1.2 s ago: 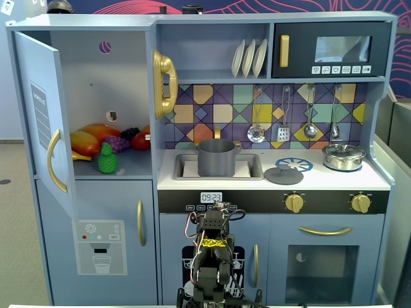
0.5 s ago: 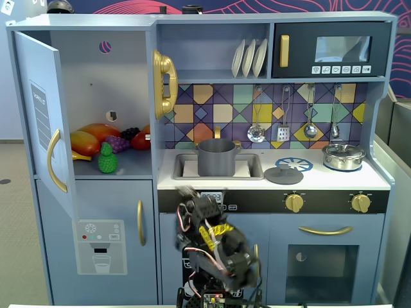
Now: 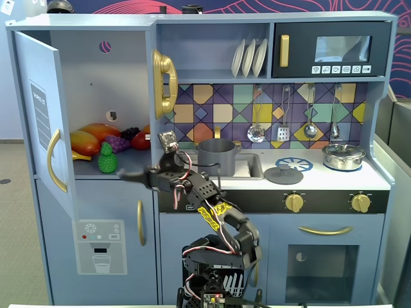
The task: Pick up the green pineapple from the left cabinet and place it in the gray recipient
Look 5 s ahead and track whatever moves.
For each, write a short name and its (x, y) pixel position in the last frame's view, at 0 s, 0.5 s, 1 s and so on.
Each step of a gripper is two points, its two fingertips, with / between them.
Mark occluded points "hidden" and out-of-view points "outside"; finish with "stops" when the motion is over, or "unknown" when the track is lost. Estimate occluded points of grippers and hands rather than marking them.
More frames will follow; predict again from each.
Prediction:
green toy pineapple: (107, 158) (107, 158) (107, 158) (107, 158) (106, 158) (98, 159) (132, 141) hidden hidden hidden hidden
black robot gripper: (118, 175)/(124, 172) (109, 174)/(123, 167) (99, 172)/(122, 162) (94, 169)/(120, 159) (90, 165)/(116, 157) (83, 164)/(104, 159) (118, 148)/(138, 143) (162, 134)/(182, 131) (189, 133)/(208, 132) (210, 140)/(227, 141) (209, 179)/(220, 179)

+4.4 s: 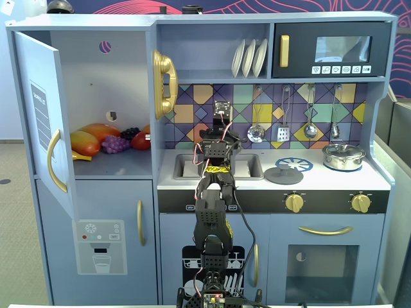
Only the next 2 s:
black robot gripper: (211, 133)/(229, 133) (209, 171)/(221, 171) (208, 209)/(213, 209) (211, 215)/(214, 215) (213, 216)/(217, 216)

